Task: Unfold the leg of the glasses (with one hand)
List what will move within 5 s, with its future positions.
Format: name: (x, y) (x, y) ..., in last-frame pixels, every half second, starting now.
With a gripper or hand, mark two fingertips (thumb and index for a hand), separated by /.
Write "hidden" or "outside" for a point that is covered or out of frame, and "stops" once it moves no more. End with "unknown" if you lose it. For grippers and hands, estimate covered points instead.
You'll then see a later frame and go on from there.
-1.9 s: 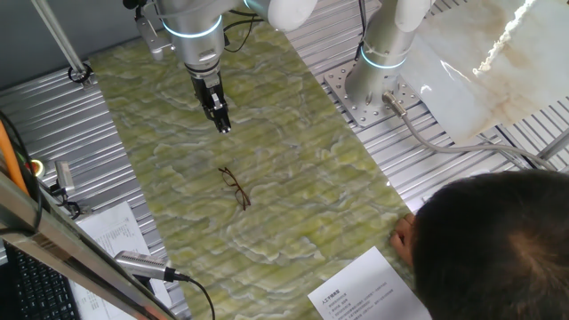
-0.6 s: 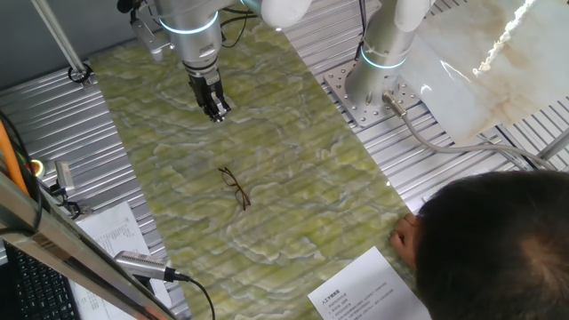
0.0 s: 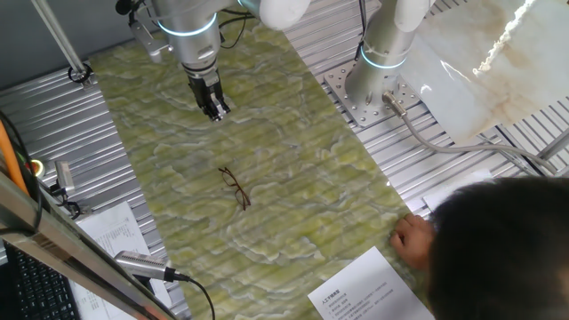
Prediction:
gripper: (216, 121)/(216, 121) (216, 121)/(216, 121) (214, 123)/(214, 123) (212, 127)/(212, 127) (216, 139)/(216, 139) (216, 147)/(216, 147) (211, 154)/(211, 154) (209, 161)/(209, 161) (209, 168)/(209, 168) (209, 168)/(209, 168) (216, 170)/(208, 170)

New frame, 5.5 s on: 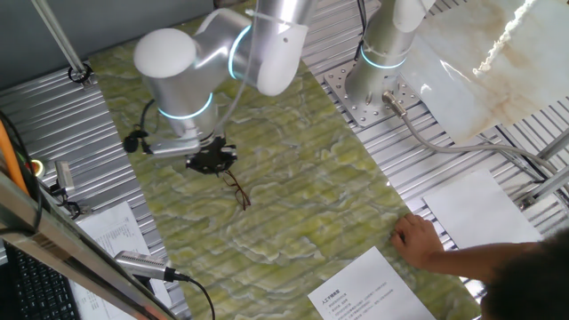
gripper: (220, 176)/(217, 176) (224, 178)/(224, 178) (226, 180)/(226, 180) (227, 181)/(227, 181) (232, 179)/(231, 180) (236, 177)/(231, 180) stops

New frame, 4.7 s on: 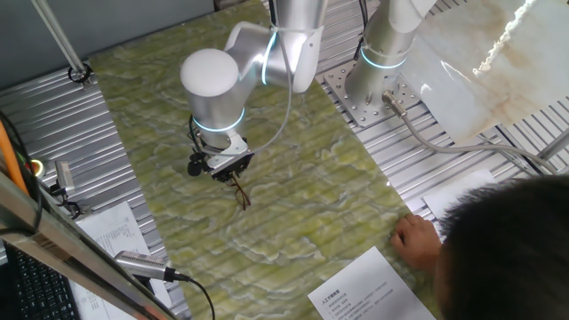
human hand: (391, 238)/(395, 228) (392, 238)/(395, 228) (392, 238)/(395, 228) (393, 238)/(395, 228) (393, 239)/(396, 228) (394, 239)/(397, 228) (365, 227)/(361, 212) (297, 213)/(287, 192) (265, 224)/(247, 196) (255, 222)/(236, 192) (251, 223)/(234, 192)

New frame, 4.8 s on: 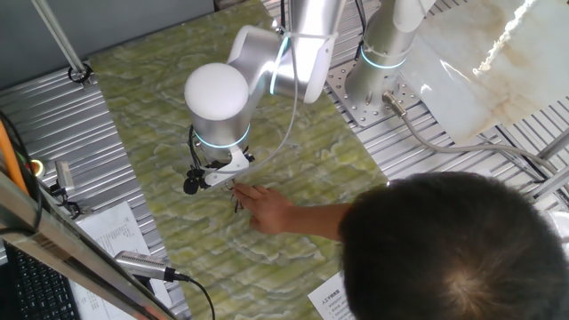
human hand: (251, 222)/(234, 192) (252, 223)/(234, 193) (254, 224)/(234, 194) (254, 222)/(235, 195) (251, 216)/(236, 197) (247, 210)/(237, 198) (269, 212)/(262, 204) (327, 226)/(324, 218) (386, 241)/(386, 231) (397, 243)/(398, 234) (397, 243)/(398, 234)

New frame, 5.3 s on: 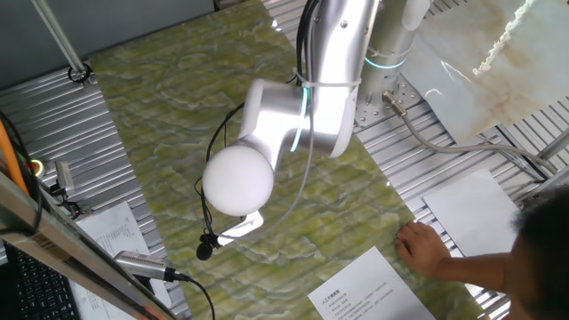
gripper: (236, 184)/(236, 185) (236, 182)/(236, 182) (235, 179)/(235, 180) (234, 176)/(234, 176) (235, 174)/(235, 174) (237, 172)/(236, 172) (237, 173)/(236, 173) (237, 172)/(237, 172) (239, 172)/(235, 174) (239, 168)/(232, 171) (230, 150)/(223, 154)

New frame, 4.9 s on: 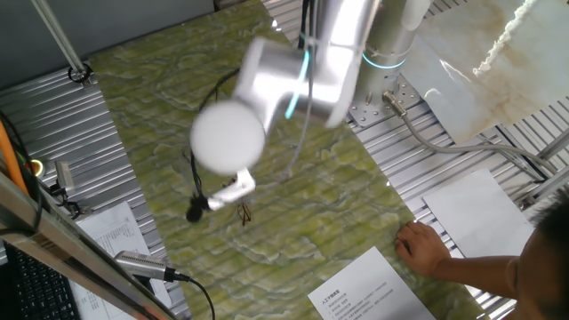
gripper: (231, 153)/(224, 157) (227, 144)/(220, 147) (226, 150)/(218, 152) (229, 164)/(221, 165) (236, 179)/(228, 179) (231, 178)/(224, 179) (231, 178)/(224, 180) (235, 190)/(228, 192) (238, 194)/(231, 195) stops

